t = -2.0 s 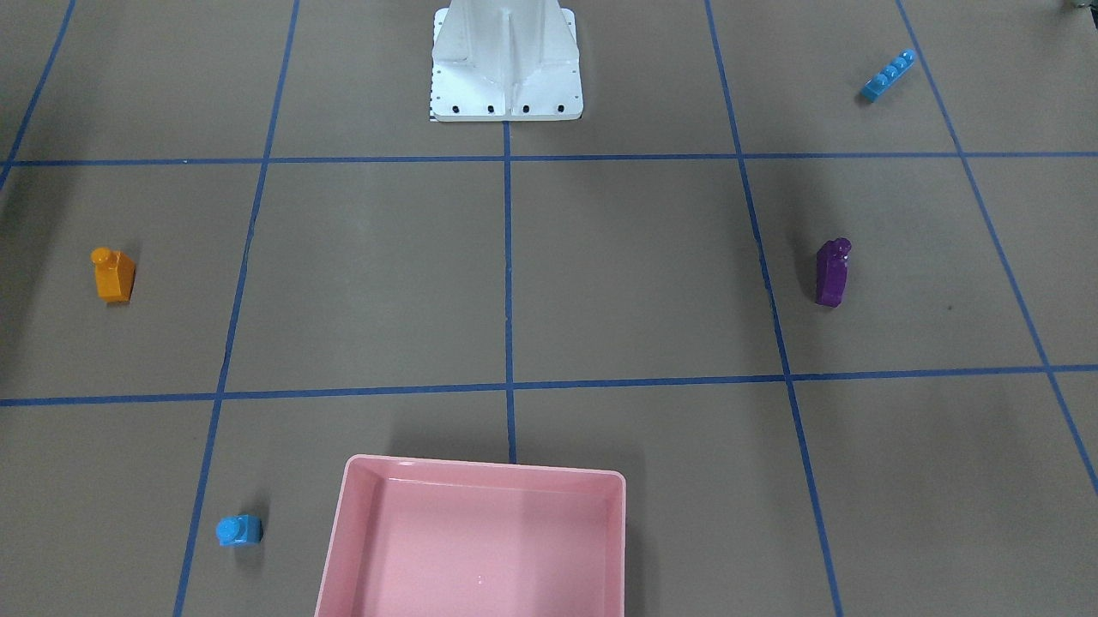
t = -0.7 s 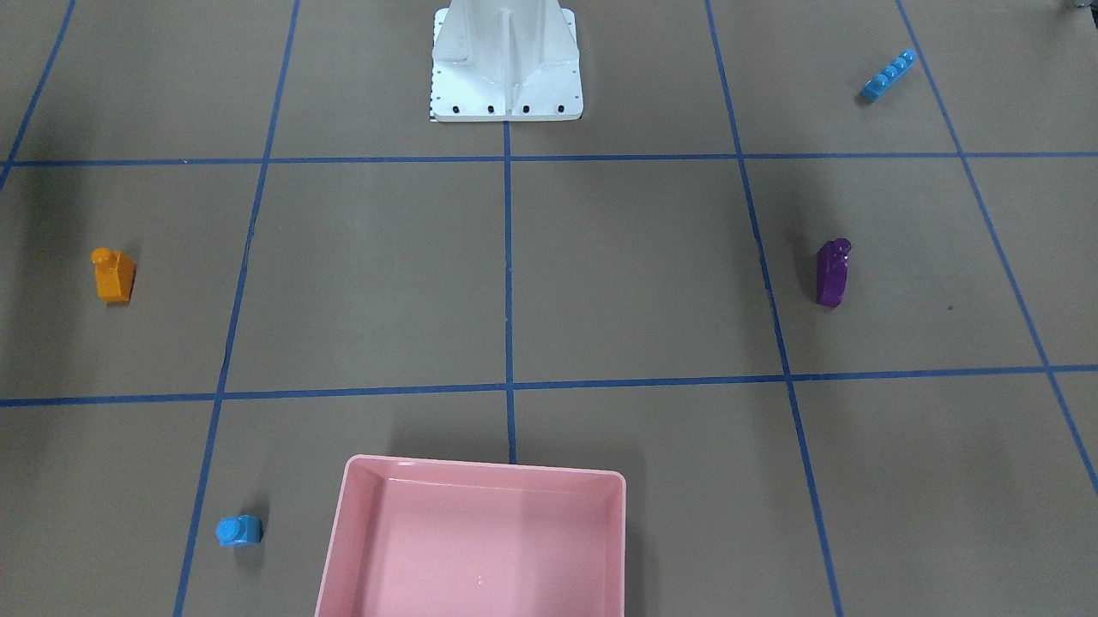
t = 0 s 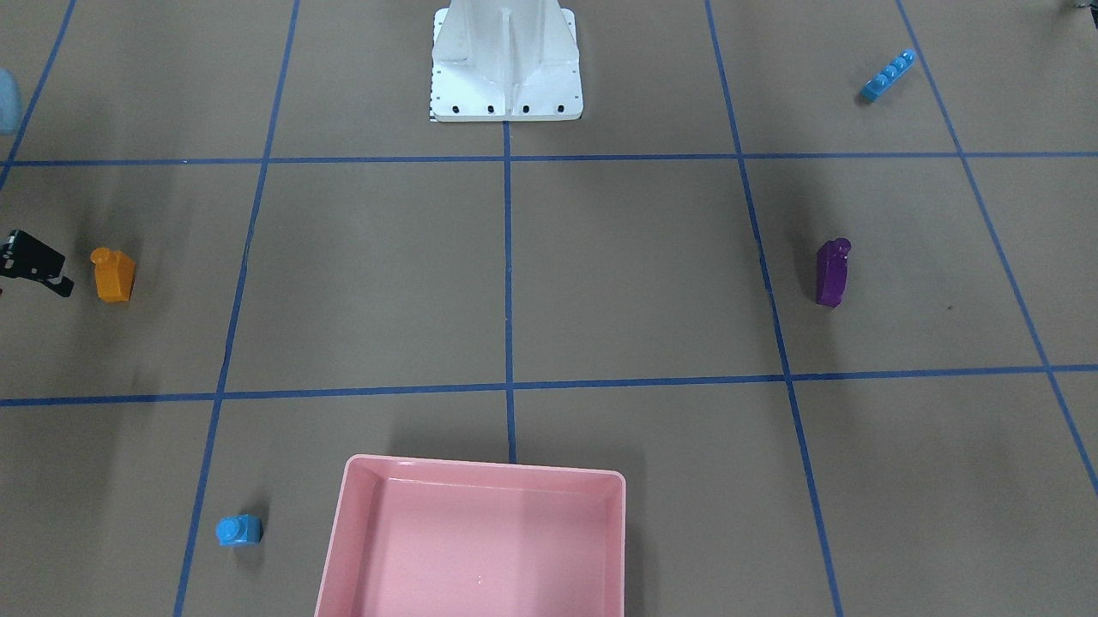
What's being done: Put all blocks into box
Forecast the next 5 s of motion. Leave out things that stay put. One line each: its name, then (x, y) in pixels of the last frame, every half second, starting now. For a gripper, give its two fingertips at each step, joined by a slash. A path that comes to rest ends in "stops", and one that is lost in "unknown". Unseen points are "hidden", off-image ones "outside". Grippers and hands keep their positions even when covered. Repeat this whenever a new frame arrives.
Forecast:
orange block: (113, 276) (113, 276) (113, 276) (113, 276) (74, 276) (99, 308) (130, 343) (207, 405) (279, 457) (338, 497) (382, 526)
purple block: (832, 273) (832, 273) (832, 273) (832, 273) (832, 273) (832, 273) (832, 273) (832, 273) (830, 270) (826, 265) (819, 252)
robot's left gripper: outside outside outside outside outside/(1039, 277) (971, 282)/(910, 273) (896, 280)/(838, 271) (871, 279)/(814, 270) (865, 282)/(811, 273) (845, 278)/(813, 273) (820, 246)/(799, 242)
robot's right gripper: (71, 292)/(5, 299) (121, 277)/(59, 283) (142, 273)/(85, 279) (129, 276)/(107, 279) (93, 273)/(69, 273) (93, 275)/(65, 274) (140, 317)/(108, 318) (228, 390)/(193, 392) (304, 447)/(270, 453) (360, 479)/(326, 487) (419, 511)/(387, 521)

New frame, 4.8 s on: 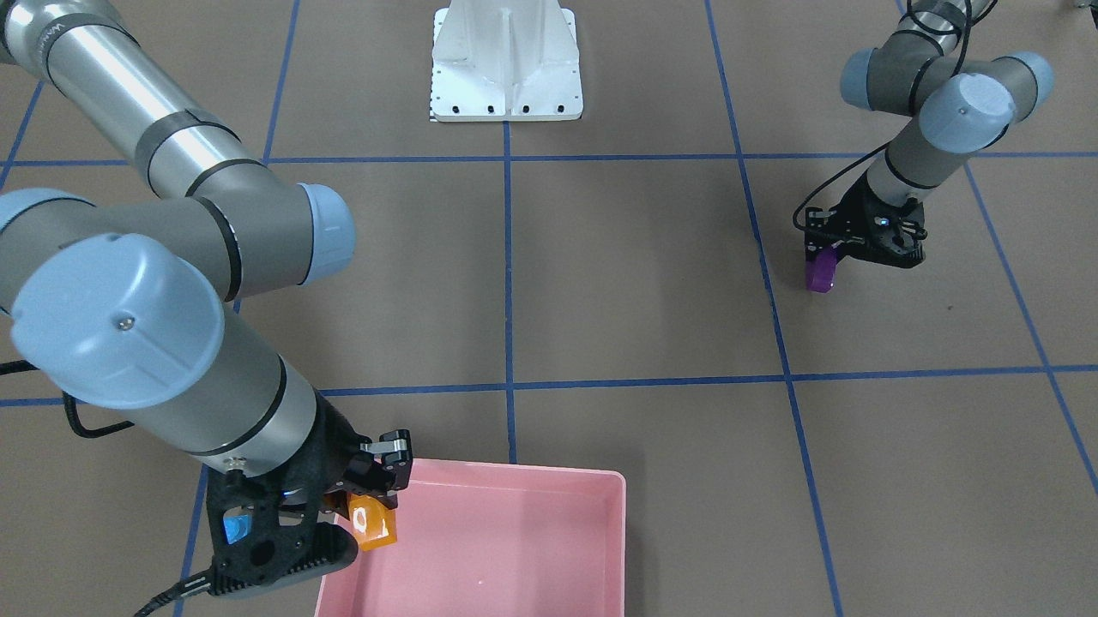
orange block: (371, 519) (398, 535) (422, 550) stops
purple block: (823, 262) (813, 240) (796, 228) (721, 324) (647, 421) (578, 511) (574, 538) (566, 542) (555, 538) (542, 533) (543, 531)
robot's left gripper: (829, 264)/(809, 260) (813, 230)/(793, 226) (807, 220)/(785, 215) (716, 249)/(693, 246) (609, 359)/(581, 358) (585, 493)/(555, 496) (585, 530)/(556, 534) (578, 528)/(549, 532) (592, 522)/(523, 530) (580, 507)/(497, 514) (588, 410)/(500, 419)
robot's right gripper: (388, 497)/(355, 507) (430, 523)/(401, 533) (441, 542)/(372, 555) (358, 504)/(258, 511) (151, 472)/(47, 496) (154, 512)/(63, 536) (218, 542)/(133, 564) (266, 545)/(187, 564) (280, 536)/(211, 548) (257, 546)/(227, 550) (233, 548)/(201, 552)

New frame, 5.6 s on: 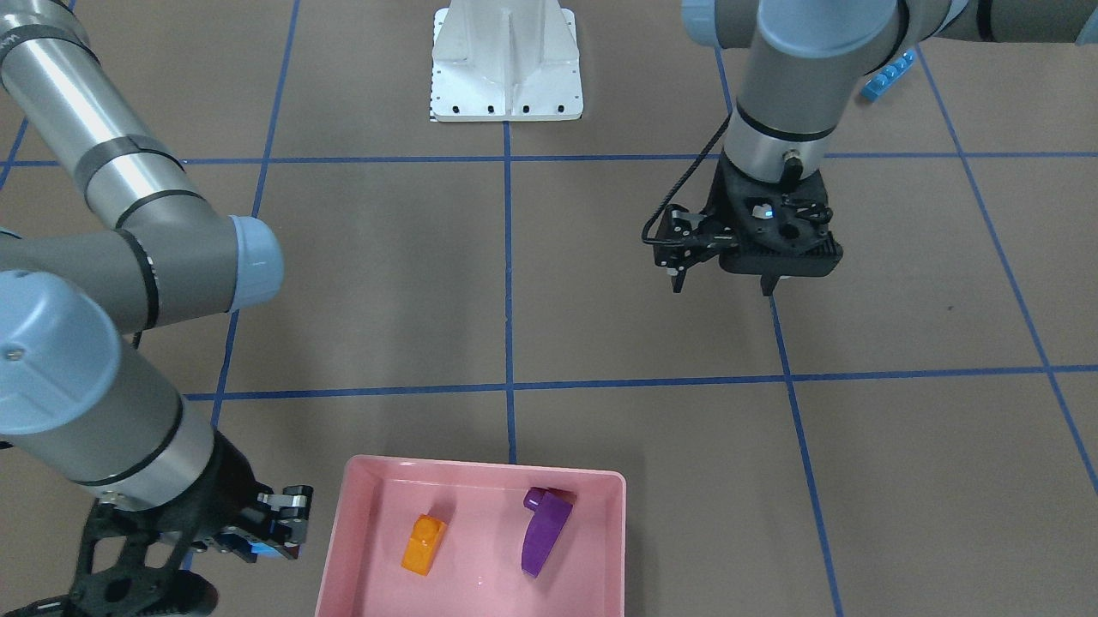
small blue block: (257, 538) (357, 539) (445, 546) (496, 559) stops
robot's left gripper: (761, 291)/(679, 287) (873, 222)/(797, 216) (926, 175)/(854, 168) (948, 160)/(882, 150) (949, 139)/(888, 127) (941, 115)/(887, 98) (927, 90)/(879, 69) (925, 82)/(880, 59) (910, 86)/(866, 64) (900, 95)/(857, 74) (889, 93)/(860, 79)
robot's right gripper: (292, 548)/(258, 552) (414, 556)/(383, 560) (440, 553)/(408, 555) (438, 518)/(349, 513) (309, 431)/(222, 414) (124, 355)/(37, 342) (53, 284)/outside (10, 234)/outside outside outside outside

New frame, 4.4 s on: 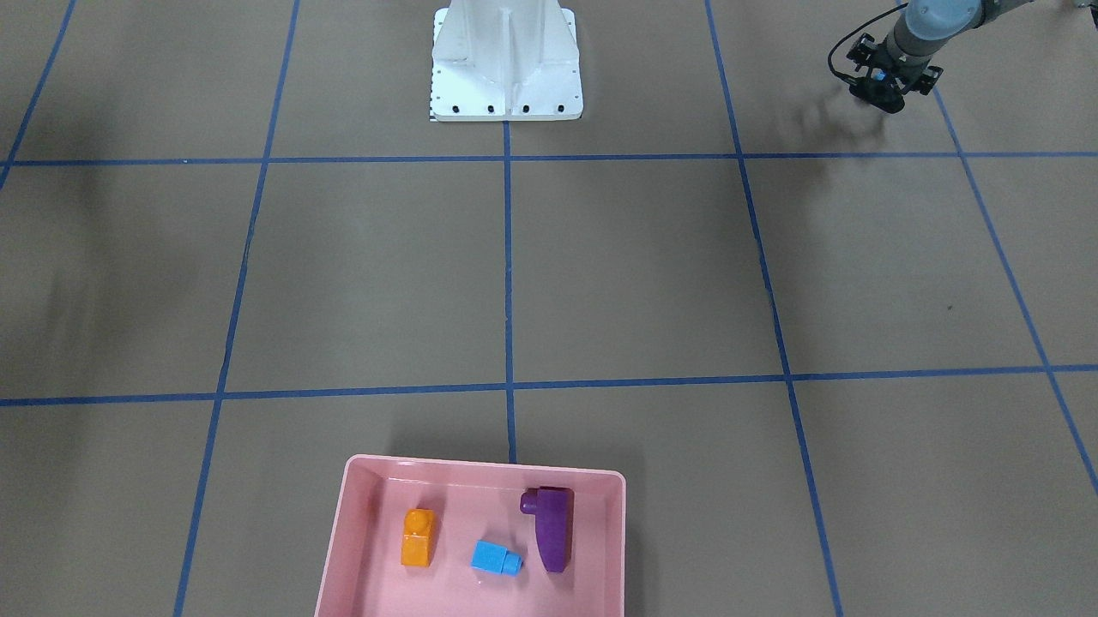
long blue block: (887, 74) (887, 74) (887, 74) (875, 68) (829, 49) (784, 35) (739, 81) (691, 140) (630, 258) (569, 376) (543, 487)
robot's left gripper: (902, 94)/(859, 73) (893, 94)/(858, 77) (882, 90)/(866, 83) (885, 85)/(869, 78) (874, 53)/(857, 45) (776, 35)/(760, 27) (725, 64)/(710, 54) (712, 155)/(695, 146) (683, 233)/(664, 225) (605, 362)/(579, 361) (562, 525)/(531, 535)

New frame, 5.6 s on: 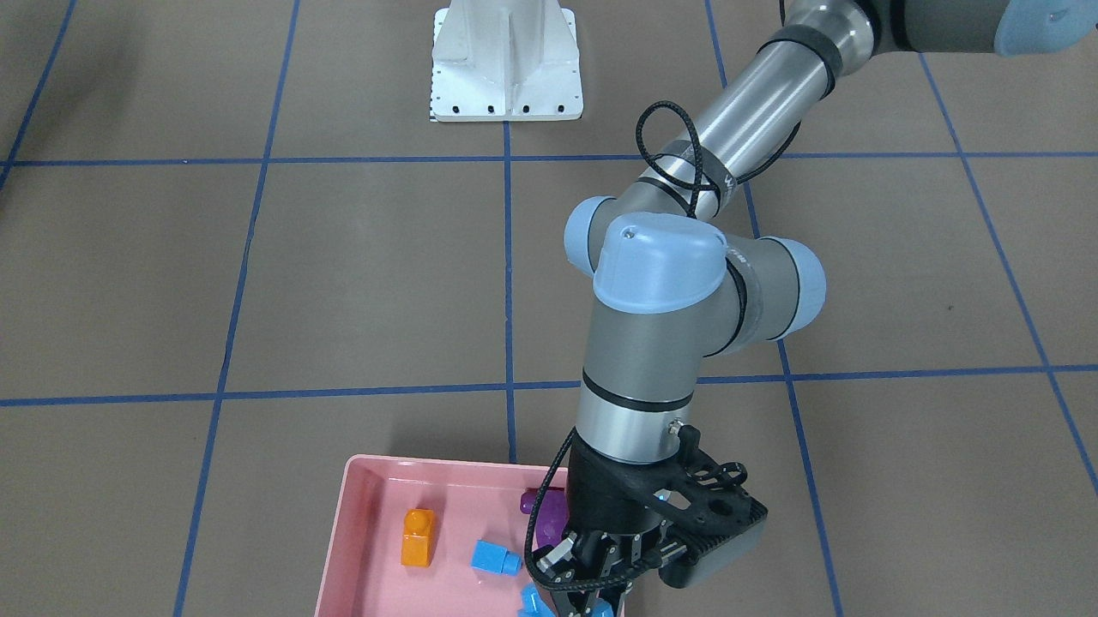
long blue block: (563, 608) (527, 611) (492, 613) stops
robot's left gripper: (604, 615)/outside (644, 606)/outside (636, 601)/outside (632, 589)/outside (620, 578)/(540, 615) (592, 562)/(510, 596) (582, 550)/(498, 581) (647, 517)/(576, 543) (814, 489)/(739, 512) (1047, 415)/(957, 428) outside/(1048, 383)

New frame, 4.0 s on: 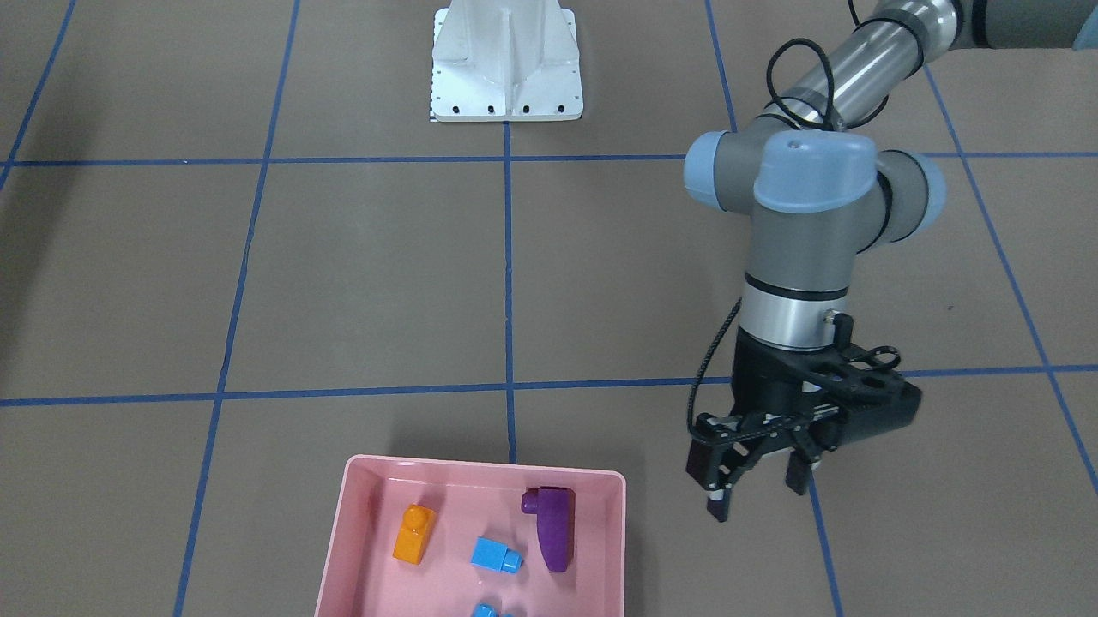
green block: hidden hidden hidden (178, 420) (280, 478) (382, 535) (432, 562) (437, 561) stops
robot's left gripper: (794, 492)/(720, 514) (1030, 421)/(942, 436) outside/(1046, 385) outside/(1056, 377) outside/(1062, 379) outside/(1074, 360) outside/(1070, 320) outside/(1064, 278) outside/(1065, 248) outside/(1089, 219) outside
robot's right gripper: outside outside outside (248, 425)/(207, 436) (401, 520)/(365, 530) (432, 553)/(398, 562) (446, 534)/(364, 555) (303, 457)/(212, 474) (99, 399)/(18, 407) outside outside

